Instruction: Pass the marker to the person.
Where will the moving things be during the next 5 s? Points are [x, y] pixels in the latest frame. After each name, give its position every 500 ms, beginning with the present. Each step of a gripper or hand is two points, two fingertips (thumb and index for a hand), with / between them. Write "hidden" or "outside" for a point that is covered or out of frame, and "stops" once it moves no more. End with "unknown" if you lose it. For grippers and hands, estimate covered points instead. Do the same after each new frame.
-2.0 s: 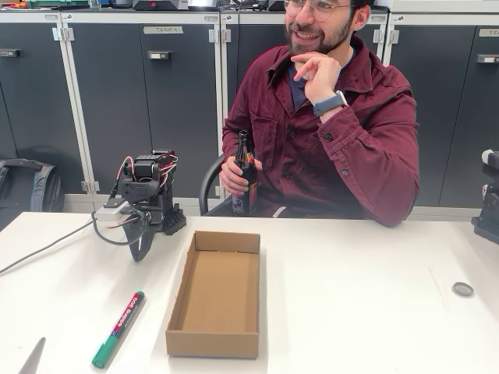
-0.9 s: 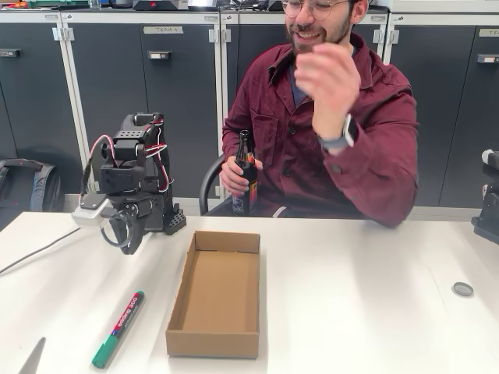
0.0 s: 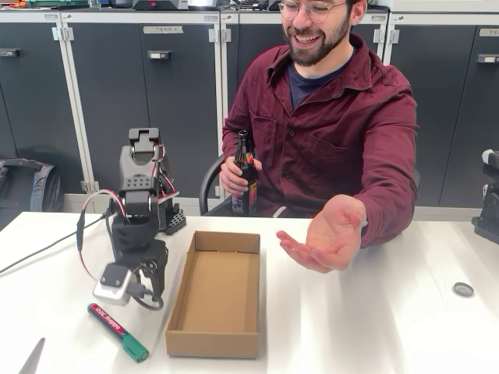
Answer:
green-capped marker: [118, 333] [118, 333] [118, 333] [118, 333] [118, 333] [118, 333] [126, 337] [128, 340] [127, 340] [132, 339] [136, 333]
hand on the right: [362, 218]/[278, 233] [356, 224]/[273, 236] [349, 219]/[269, 230] [344, 221]/[264, 234] [350, 218]/[269, 234] [362, 223]/[281, 252] [363, 225]/[288, 250] [364, 227]/[283, 244] [364, 226]/[280, 236] stops
gripper: [143, 301]/[158, 304] [132, 281]/[151, 282] [100, 277]/[99, 287] [91, 296]/[74, 312] [84, 305]/[60, 323] [92, 315]/[68, 336] [117, 316]/[101, 337] [131, 306]/[123, 326] [118, 314]/[102, 331] [130, 306]/[120, 325] [124, 270]/[139, 282]

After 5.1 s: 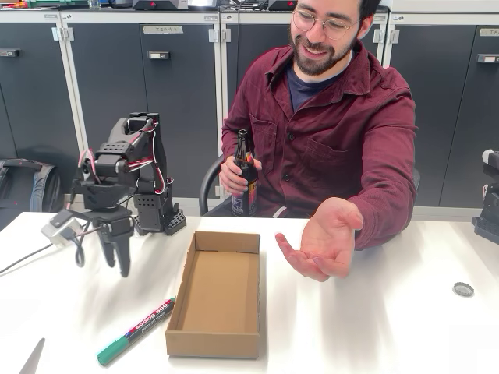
green-capped marker: [136, 332] [136, 332] [136, 332] [136, 332] [139, 318] [150, 250] [200, 210] [270, 212] [282, 231] [289, 241] [312, 224]
hand on the right: [360, 226]/[278, 235] [362, 225]/[278, 234] [360, 226]/[278, 236] [361, 227]/[278, 236] [360, 228]/[278, 236] [357, 230]/[276, 237] [336, 226]/[255, 237] [316, 219]/[230, 232] [338, 215]/[239, 223] [337, 214]/[241, 221] [349, 198]/[287, 215]
gripper: [114, 270]/[130, 281] [80, 296]/[94, 310] [128, 299]/[149, 312] [135, 308]/[157, 320] [150, 324]/[169, 333] [150, 296]/[157, 297] [202, 213]/[211, 209] [281, 224]/[289, 220] [285, 236]/[293, 232] [283, 242]/[298, 234] [283, 239]/[299, 230]

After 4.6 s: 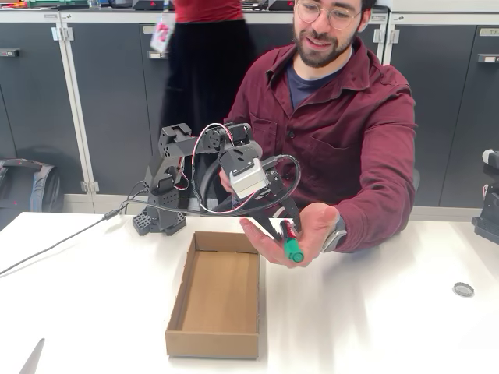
green-capped marker: [291, 242] [317, 219] [343, 196] [323, 149] [298, 112] [294, 136] [295, 141] [298, 137] [314, 92] [344, 54] [336, 62]
hand on the right: [336, 213]/[241, 221] [352, 194]/[298, 214] [368, 175]/[355, 208] [327, 129]/[323, 156] [281, 95]/[279, 114] [275, 127]/[277, 147] [277, 131]/[277, 150] [280, 131]/[277, 149] [293, 89]/[286, 85] [330, 45]/[323, 34] [324, 53]/[318, 38]
gripper: [283, 242]/[300, 233] [279, 236]/[295, 227] [239, 217]/[255, 208] [239, 211]/[253, 203] [233, 213]/[247, 205] [232, 214]/[247, 206] [232, 215]/[246, 207] [233, 215]/[248, 207] [231, 218]/[246, 210] [229, 219]/[244, 211] [229, 221]/[244, 214]

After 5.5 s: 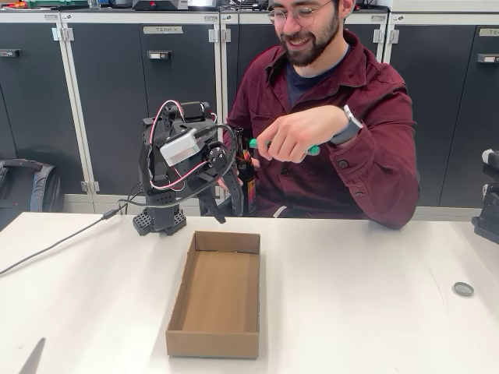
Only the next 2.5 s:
green-capped marker: [285, 147] [273, 159] [282, 197] [305, 257] [328, 316] [335, 290]
hand on the left: [258, 167]/[239, 173] [254, 166]/[235, 173] [251, 166]/[233, 173] stops
hand on the right: [264, 143]/[267, 158] [267, 147]/[263, 144] [293, 176]/[286, 171] [326, 231]/[324, 234] [337, 306]/[344, 310] [350, 301]/[340, 314]

